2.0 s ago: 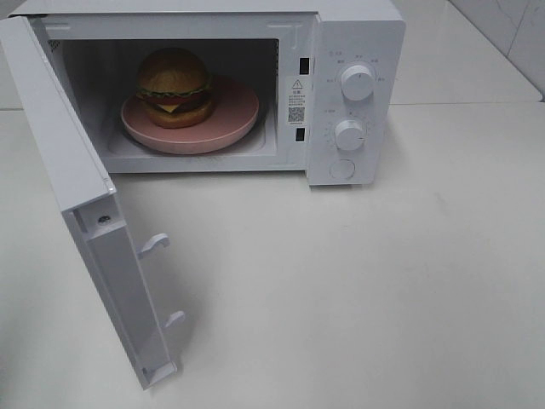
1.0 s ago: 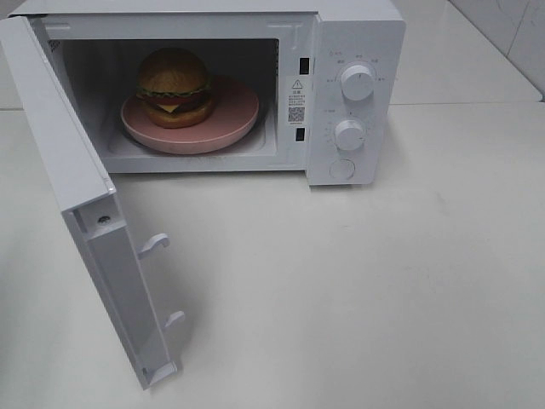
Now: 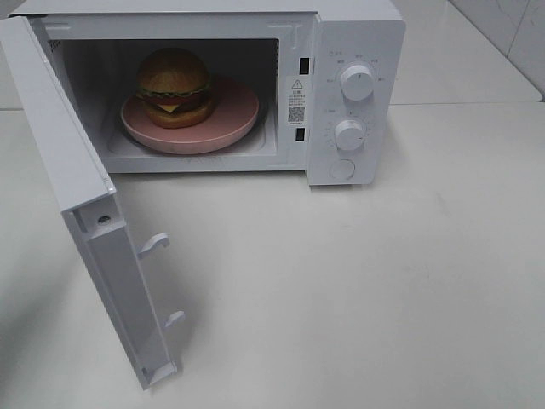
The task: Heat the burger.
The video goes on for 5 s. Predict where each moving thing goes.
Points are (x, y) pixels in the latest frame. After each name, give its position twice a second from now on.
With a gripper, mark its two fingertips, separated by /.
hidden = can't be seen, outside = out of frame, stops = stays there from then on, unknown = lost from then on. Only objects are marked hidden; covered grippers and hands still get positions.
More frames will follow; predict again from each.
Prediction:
white microwave door: (80, 187) (107, 169) (135, 151) (162, 132) (168, 116) (170, 110) (171, 108) stops
left gripper: outside outside outside (160, 121)/(163, 127) (197, 95)/(201, 101) (221, 85)/(225, 91) (242, 80)/(246, 86) (263, 75)/(267, 80) (251, 140)/(252, 147) (230, 222)/(228, 231) (183, 261)/(178, 271)

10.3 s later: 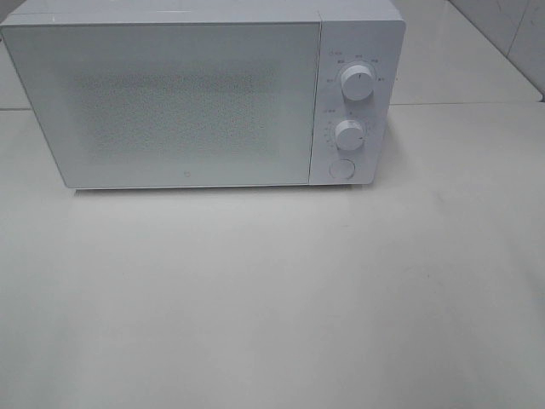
right gripper: outside (530, 89)/(538, 76) (526, 98)/(535, 85) (506, 128)/(516, 119) (441, 189)/(455, 185) (386, 181)/(421, 193) (360, 146)/(408, 154) (347, 144)/(396, 149) (338, 129)/(384, 134) (320, 130)/(374, 131) (319, 131)/(374, 132)

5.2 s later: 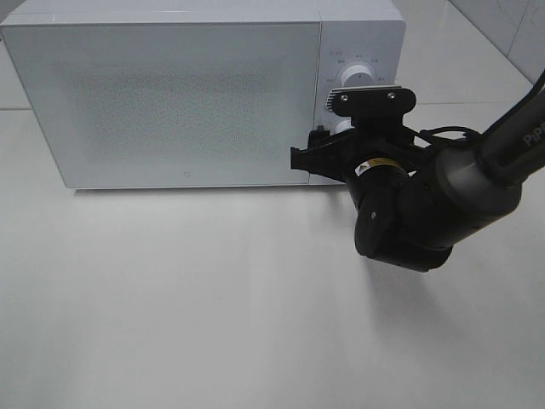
right gripper: (319, 132)/(375, 133) (325, 131)/(370, 135) (332, 131)/(366, 137) (339, 128)/(361, 141) (346, 123)/(353, 147) (350, 122)/(348, 147) (351, 122)/(347, 147) (347, 118)/(344, 151) (340, 112)/(340, 158) (328, 125)/(334, 162) (311, 168)/(325, 162)

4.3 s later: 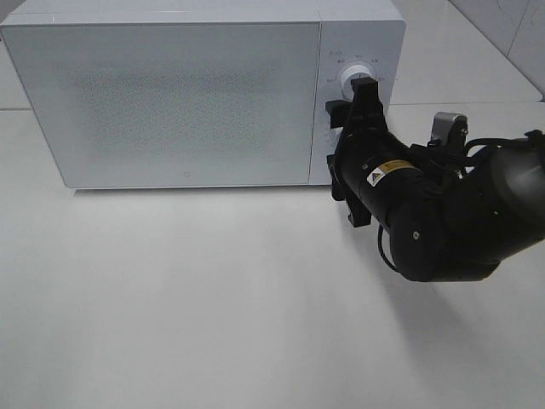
right gripper: (336, 108)/(337, 162) (318, 151)/(328, 162) (300, 193)/(319, 163) (326, 204)/(344, 160) (393, 202)/(404, 171) (439, 204)/(437, 192) outside outside outside outside outside

